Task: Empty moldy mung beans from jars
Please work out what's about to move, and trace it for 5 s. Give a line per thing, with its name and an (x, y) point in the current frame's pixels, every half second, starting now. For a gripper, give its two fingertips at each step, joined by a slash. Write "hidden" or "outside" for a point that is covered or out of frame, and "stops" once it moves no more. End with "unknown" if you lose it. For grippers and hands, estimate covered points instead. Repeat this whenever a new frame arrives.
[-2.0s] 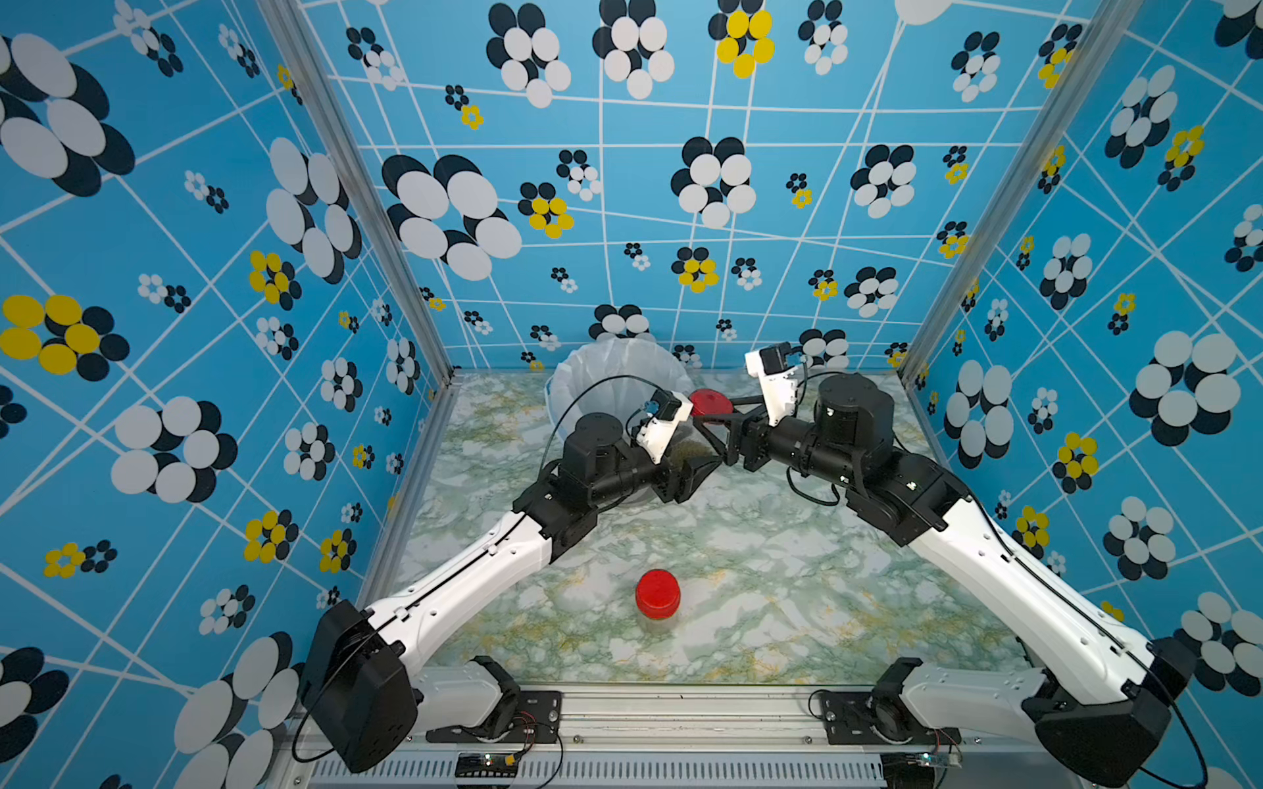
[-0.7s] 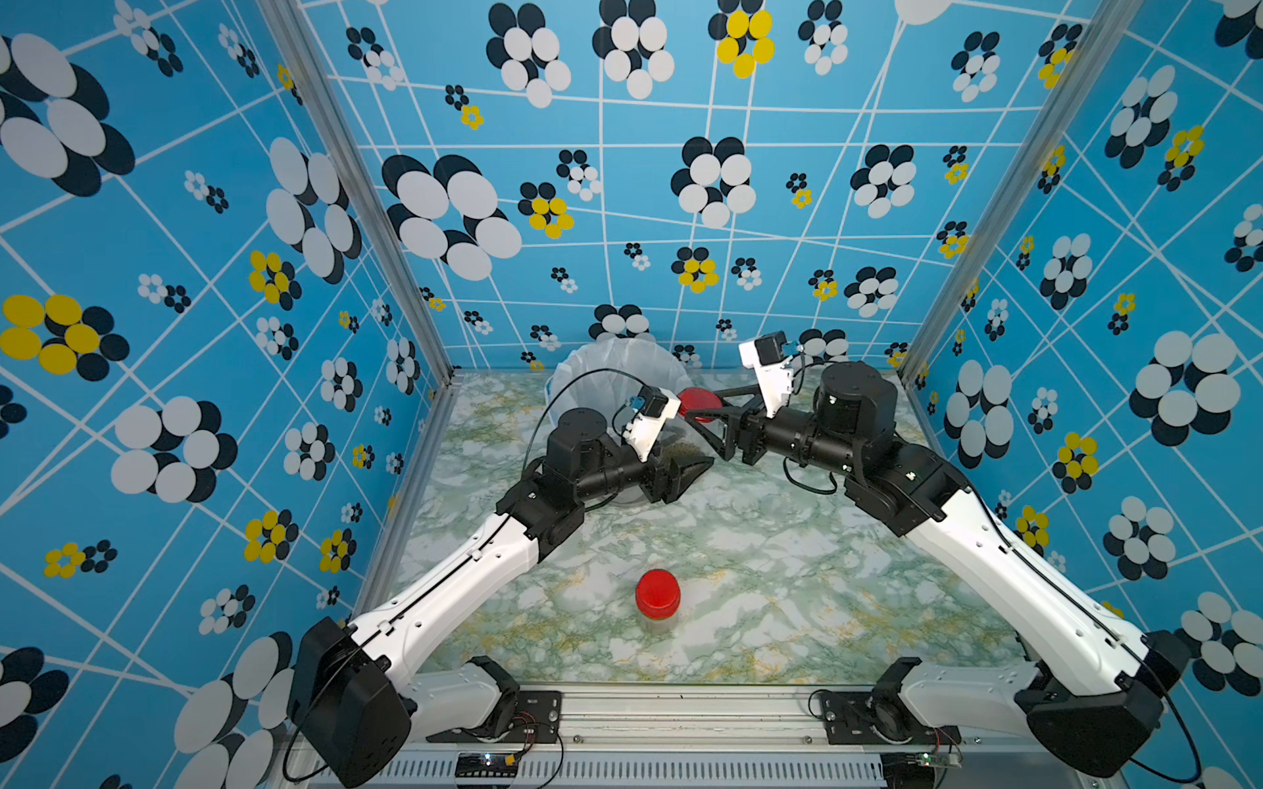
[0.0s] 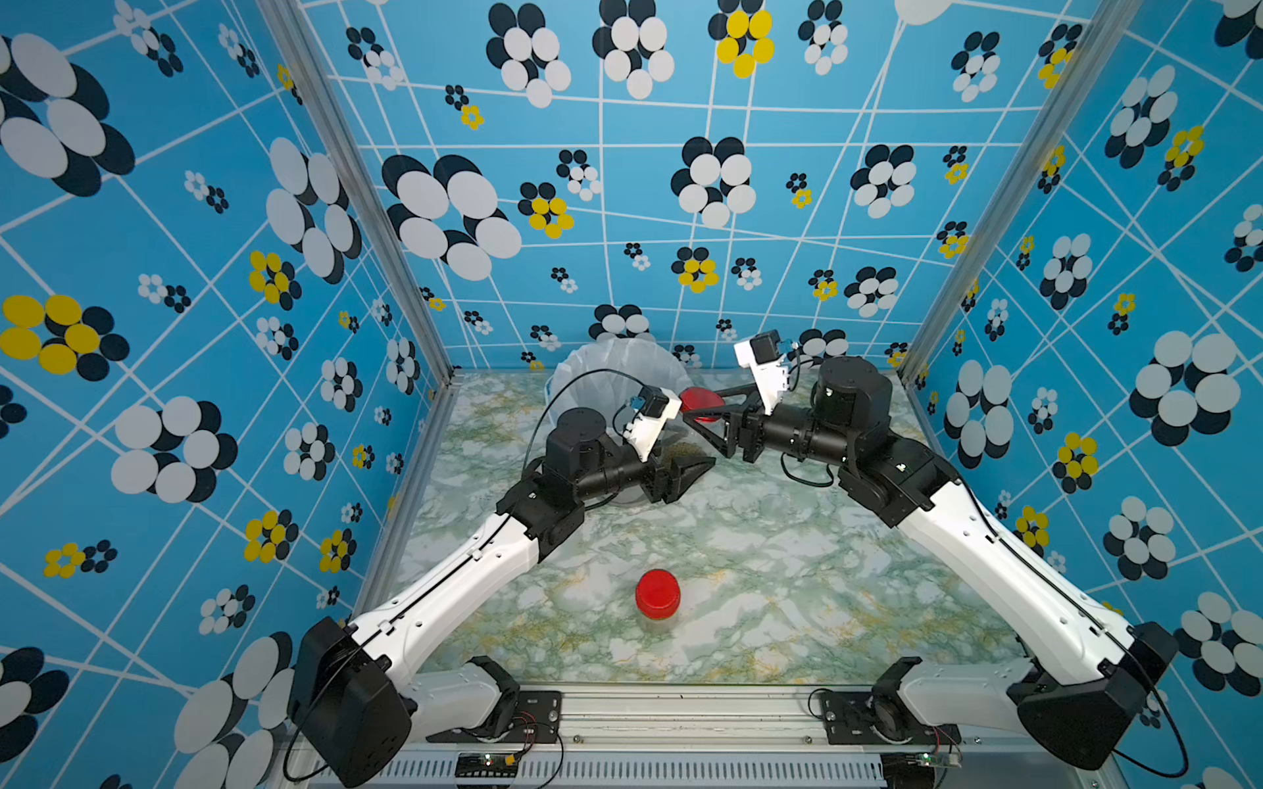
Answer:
robot's right gripper: (685, 415)/(704, 399) (685, 428)/(692, 402) (689, 422)/(709, 393) (681, 409)/(697, 395) (681, 434)/(687, 407) (681, 448)/(682, 411) (682, 431)/(696, 404) (672, 426)/(687, 407) (673, 424)/(686, 408) (674, 434)/(680, 412) (682, 445)/(686, 411)

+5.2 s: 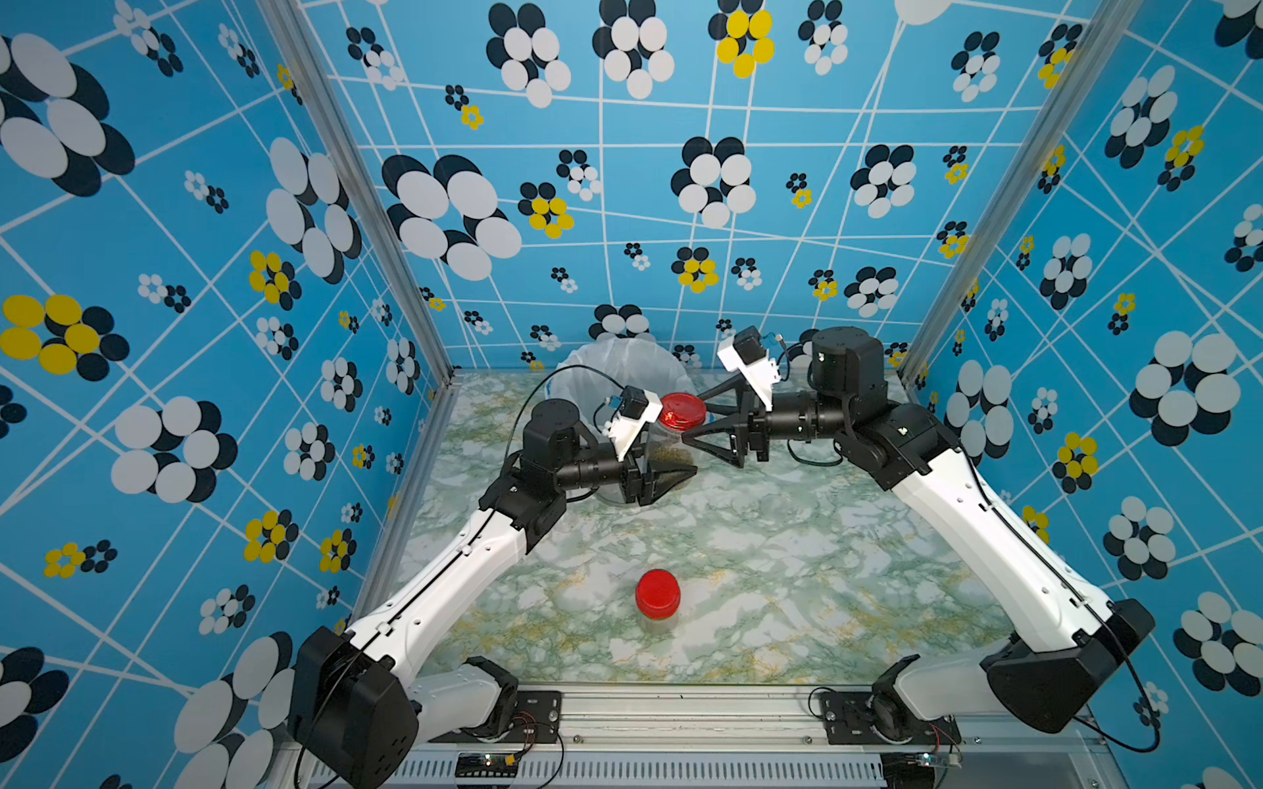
red jar lid: (681, 410) (682, 407) (684, 408) (686, 413) (691, 422) (689, 418) (678, 404) (681, 405) (695, 397) (719, 384) (756, 432)
robot's left gripper: (679, 437)/(695, 468) (674, 436)/(695, 464) (677, 440)/(697, 468) (680, 441)/(698, 471) (689, 447)/(700, 483) (679, 441)/(694, 473) (668, 435)/(690, 462) (669, 436)/(691, 464) (670, 432)/(692, 459) (666, 431)/(689, 458) (652, 424)/(678, 451)
robot's right gripper: (682, 438)/(692, 404) (674, 426)/(692, 401) (673, 418)/(686, 401) (678, 424)/(686, 403) (692, 444)/(687, 414) (696, 441)/(695, 405) (670, 422)/(684, 400) (670, 411)/(683, 395) (674, 398)/(687, 386) (699, 383)/(717, 370) (753, 454)/(782, 448)

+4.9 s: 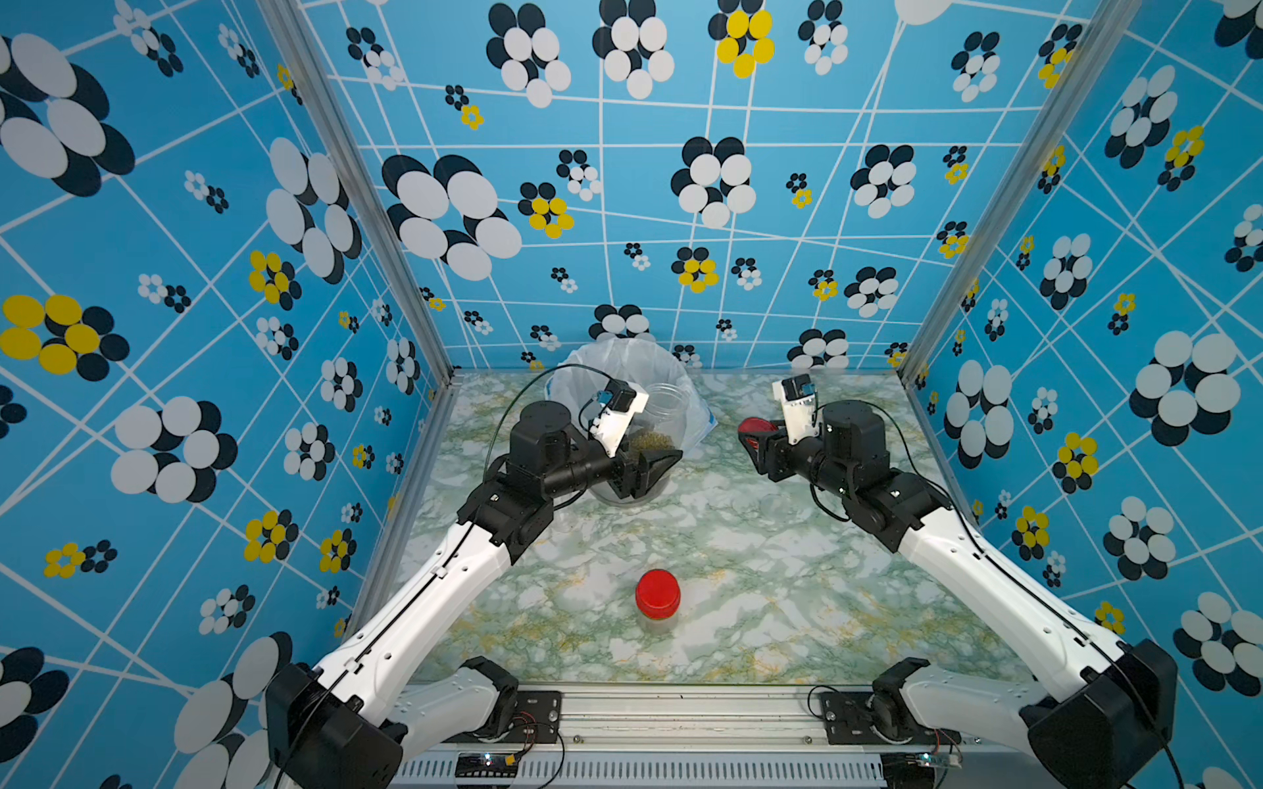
clear plastic jar: (657, 432) (649, 424) (647, 424) (643, 426) (635, 414) (624, 375) (606, 375) (604, 375) (602, 371) (598, 371) (590, 375)
red jar lid: (756, 432) hidden hidden hidden (815, 535) stops
robot's left gripper: (655, 426)/(680, 453) (646, 416)/(675, 441) (644, 419)/(673, 444) (642, 421)/(671, 445) (630, 415)/(663, 433) (605, 387)/(643, 399) (570, 388)/(608, 408) (571, 364)/(600, 395) (586, 356)/(601, 392) (582, 356)/(590, 393) (583, 349)/(585, 387)
robot's right gripper: (740, 434)/(768, 424) (802, 489)/(833, 494) (804, 512)/(835, 523) (792, 518)/(838, 538) (805, 482)/(851, 502) (815, 470)/(866, 484) (812, 472)/(864, 484) (810, 478)/(861, 489) stops

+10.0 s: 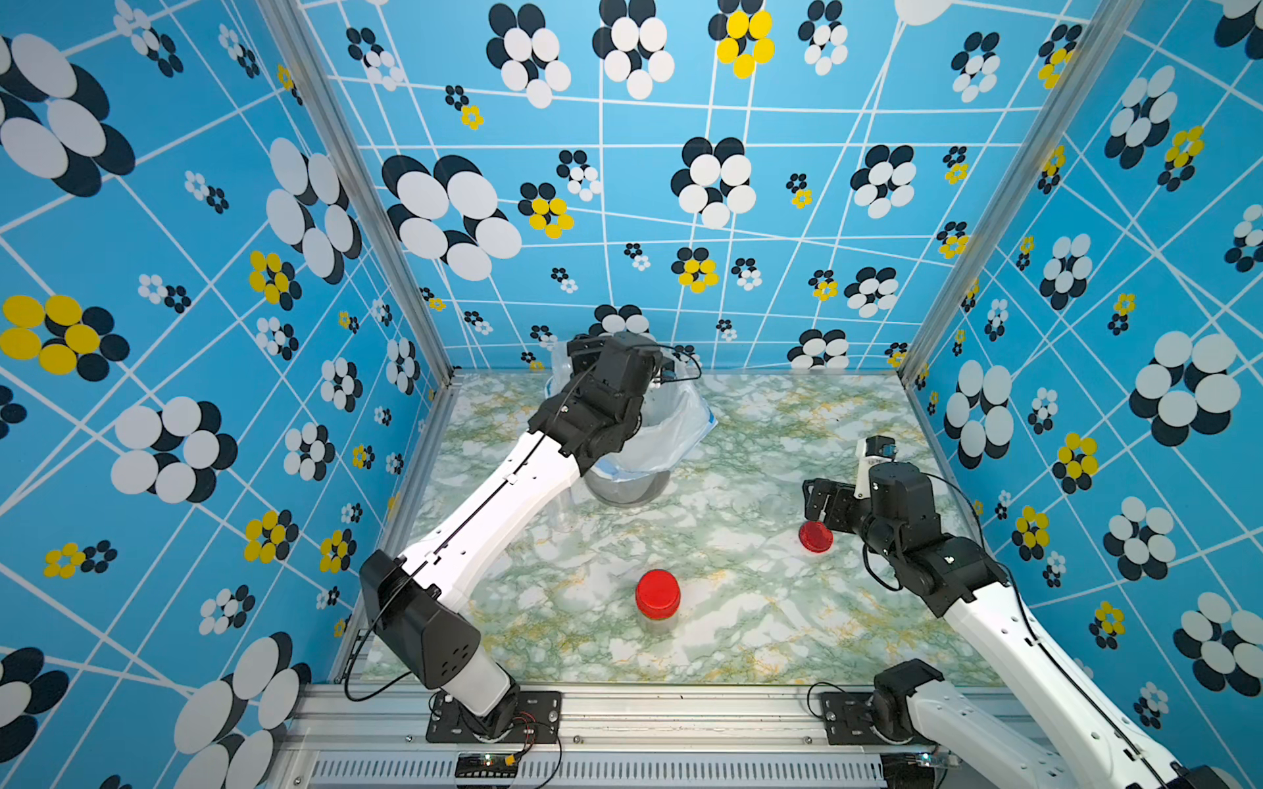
clear plastic jar: (584, 363) (592, 367) (593, 368) (596, 370) (603, 377) (611, 386) (628, 392) (645, 398) (653, 400) stops
robot's left gripper: (582, 338)/(586, 378) (571, 380)/(581, 420) (567, 376)/(574, 416) (569, 362)/(578, 403) (575, 371)/(601, 407) (576, 385)/(606, 418) (598, 394)/(631, 421) (625, 401)/(660, 427) (635, 407)/(669, 432) stops
robot's right gripper: (805, 484)/(856, 494) (806, 483)/(857, 493) (805, 483)/(855, 492) (804, 483)/(854, 492) (805, 483)/(856, 492) (794, 482)/(841, 488) (745, 457)/(769, 454) (688, 415)/(704, 414) (653, 392)/(667, 397) (643, 379)/(654, 385) (642, 377)/(656, 382)

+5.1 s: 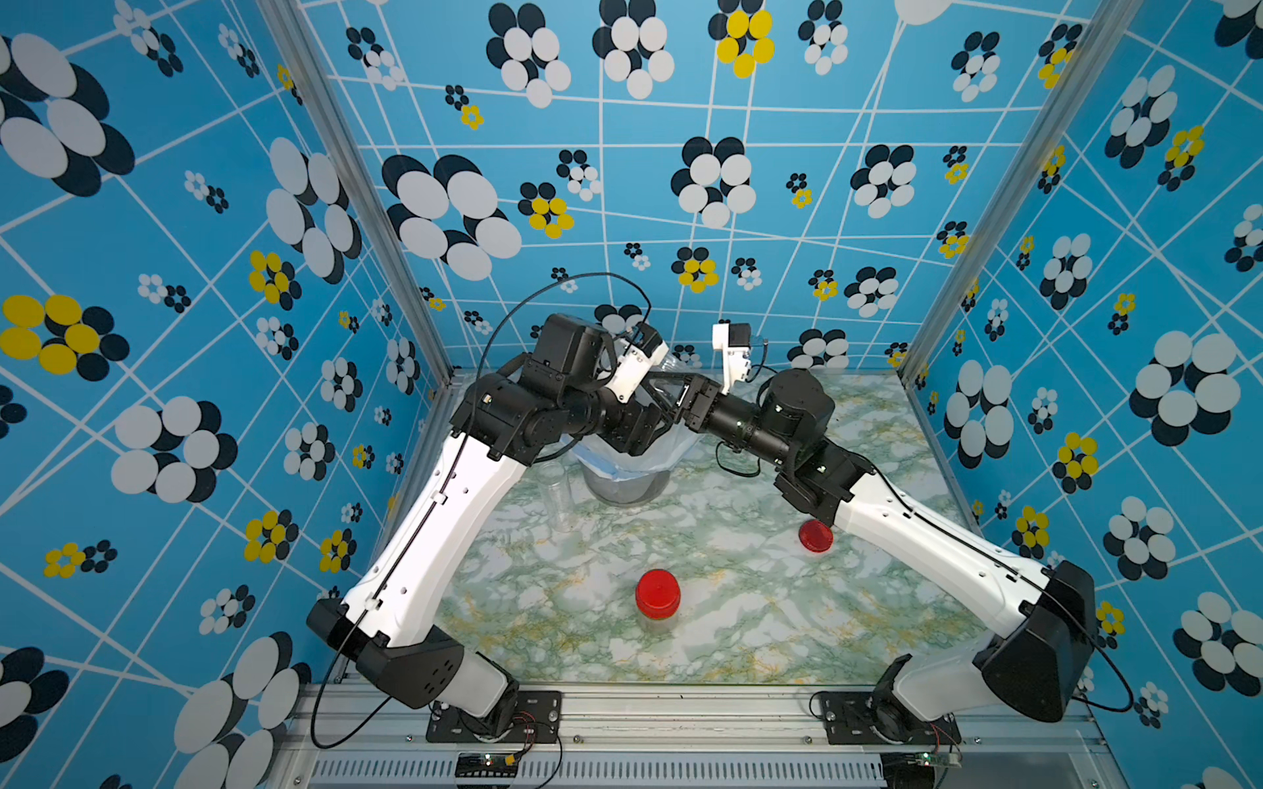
clear plastic jar: (657, 394) (669, 373) (651, 379) (641, 376) (647, 369) (648, 366) (651, 356) (659, 346) (692, 327) (789, 385) (780, 414)
robot's left gripper: (637, 402)/(670, 426) (619, 400)/(664, 429) (531, 420)/(594, 443) (502, 445)/(567, 459) (488, 445)/(555, 455) (489, 449)/(555, 459) (491, 449)/(557, 459) (494, 450)/(559, 460) (501, 450)/(565, 461) (545, 469)/(600, 495) (548, 479)/(603, 505)
robot's right gripper: (641, 376)/(656, 381) (650, 362)/(676, 364) (640, 337)/(680, 320) (632, 390)/(649, 354) (632, 372)/(634, 336) (633, 378)/(621, 346) (637, 367)/(624, 336) (643, 361)/(631, 329) (670, 310)/(697, 269) (765, 392)/(807, 372) (734, 379)/(773, 356)

